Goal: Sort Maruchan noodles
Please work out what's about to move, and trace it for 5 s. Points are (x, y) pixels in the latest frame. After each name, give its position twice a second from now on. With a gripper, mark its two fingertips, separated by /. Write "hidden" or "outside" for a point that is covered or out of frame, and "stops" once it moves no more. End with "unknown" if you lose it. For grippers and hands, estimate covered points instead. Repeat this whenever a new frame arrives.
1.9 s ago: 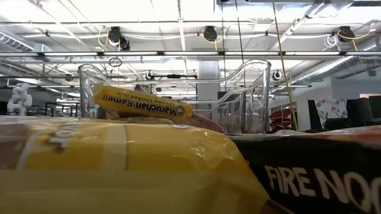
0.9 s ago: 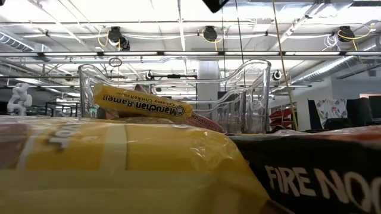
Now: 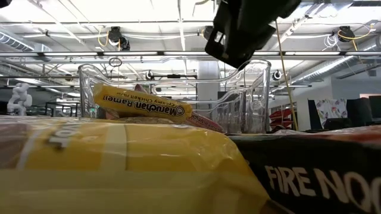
clear plastic bin: (174, 109) (176, 109) (184, 108) (192, 107) (200, 108) (203, 108) stops
yellow creamy chicken ramen packet: (142, 104) (145, 104) (148, 103) (152, 102) (165, 104) (171, 105) stops
yellow chicken ramen packet: (148, 133) (149, 133) (154, 132) (158, 131) (170, 132) (176, 133) stops
robot's right gripper: (246, 28)/(236, 45) (252, 102)/(240, 110) (214, 89)/(208, 97) (262, 47)/(248, 68) (265, 103)/(254, 111) (228, 74)/(222, 79) outside outside outside outside outside

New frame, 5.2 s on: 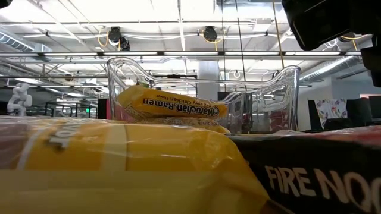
black Fire Noodle packet: (321, 172) (318, 102) (310, 112) (289, 102) (268, 92) (312, 114) (299, 151) (305, 148) (311, 142) (316, 128) (316, 128)
clear plastic bin: (203, 108) (203, 108) (203, 108) (203, 108) (203, 108) (203, 108) (203, 108) (203, 108) (203, 108) (206, 108) (218, 108)
yellow creamy chicken ramen packet: (171, 105) (171, 105) (171, 105) (171, 105) (171, 105) (171, 105) (171, 105) (171, 105) (171, 105) (174, 105) (185, 105)
yellow chicken ramen packet: (176, 133) (176, 133) (176, 133) hidden hidden (176, 133) (176, 133) (176, 133) (176, 133) (179, 133) (191, 133)
yellow noodle packet with pale seam: (116, 169) (116, 169) (116, 169) (104, 170) (92, 170) stops
robot's left gripper: outside outside outside outside outside outside outside outside outside outside (100, 7)/outside
robot's right gripper: outside outside outside (357, 130)/(360, 145) (347, 145)/(348, 153) (355, 145)/(355, 145) (366, 86)/(366, 86) (360, 83)/(360, 83) (368, 62)/(368, 62) (356, 43)/(356, 43) (356, 44)/(356, 44)

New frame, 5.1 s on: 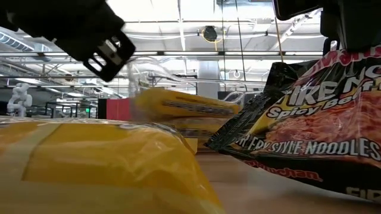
black Fire Noodle packet: (316, 128) (325, 129) (330, 130) (332, 130) (334, 130) (338, 130) (346, 130) (346, 130) stops
clear plastic bin: (221, 108) (232, 109) stops
yellow creamy chicken ramen packet: (187, 105) (200, 105) (200, 105) (200, 105) (200, 105) (200, 105) (200, 105) hidden hidden hidden (200, 105)
yellow chicken ramen packet: (193, 133) (207, 133) (207, 133) (207, 133) (207, 133) (207, 133) (207, 133) (207, 133) hidden hidden hidden
yellow noodle packet with pale seam: (92, 170) (92, 170) (92, 170) (92, 170) (92, 170) (92, 170) (93, 170) (102, 167) (128, 160) (139, 152) (143, 147)
robot's left gripper: (115, 16)/outside outside (152, 20)/outside (199, 51)/(199, 29) (212, 42)/(216, 15) (294, 1)/outside (247, 80)/(264, 57) (262, 127)/(284, 109) (277, 128)/(298, 113) (289, 133)/(310, 118) (287, 137)/(305, 125)
robot's right gripper: (356, 43)/(356, 43) (371, 45)/(371, 45) outside outside outside outside outside outside outside outside outside

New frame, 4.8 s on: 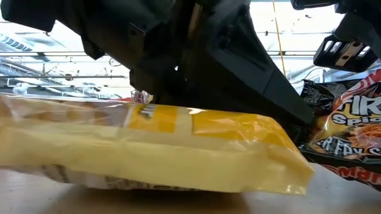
black Fire Noodle packet: (348, 130) (351, 129) (352, 130) (353, 114) (356, 85) (360, 64) (346, 59) (352, 26) (321, 19) (289, 13) (235, 15)
yellow noodle packet with pale seam: (142, 146) (146, 150) (148, 158) (149, 164) stops
robot's left gripper: (287, 136)/(306, 123) (295, 135)/(315, 122) (304, 135)/(313, 129) (311, 127)/(312, 127) (337, 60)/(337, 59) outside outside outside outside outside outside

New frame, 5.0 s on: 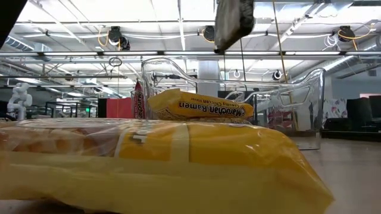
black Fire Noodle packet: (235, 15) (204, 25) (190, 52) (185, 71) (186, 87) hidden (180, 109) (176, 108) stops
robot's left gripper: outside outside (192, 31)/(192, 31) (183, 46)/(183, 46) (189, 74)/(189, 74) (185, 98)/(185, 98) (182, 100)/(182, 100) (182, 100)/(182, 100) (177, 100)/(177, 100) (171, 75)/(172, 75) (146, 27)/(146, 26)

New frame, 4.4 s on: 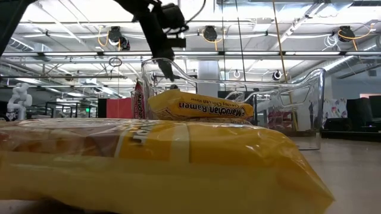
clear plastic bin: (232, 109) (232, 109) (232, 109) (232, 109) (232, 109) (232, 109) (232, 109) (232, 109) (226, 109) (205, 108) (197, 108)
yellow creamy chicken ramen packet: (200, 105) (200, 105) (200, 105) (200, 105) (200, 105) (200, 105) (200, 105) (200, 105) (196, 106) (173, 106) (166, 106)
yellow chicken ramen packet: (207, 133) (207, 133) (207, 133) (207, 133) (207, 133) (207, 133) (207, 133) (207, 133) (202, 133) (180, 133) (173, 133)
robot's left gripper: (173, 82)/(173, 83) (152, 37)/(152, 36) outside (99, 6)/(98, 3) (111, 35)/(110, 32) (123, 75)/(122, 73) (114, 87)/(114, 85) (119, 97)/(119, 96) (134, 106)/(134, 104) (120, 118)/(120, 117) (113, 118)/(114, 117)
robot's right gripper: outside outside outside outside (312, 41)/(312, 41) (334, 71)/(334, 71) (318, 97)/(318, 97) (306, 92)/(306, 92) (304, 99)/(304, 99) (288, 100)/(288, 100) (277, 93)/(277, 93)

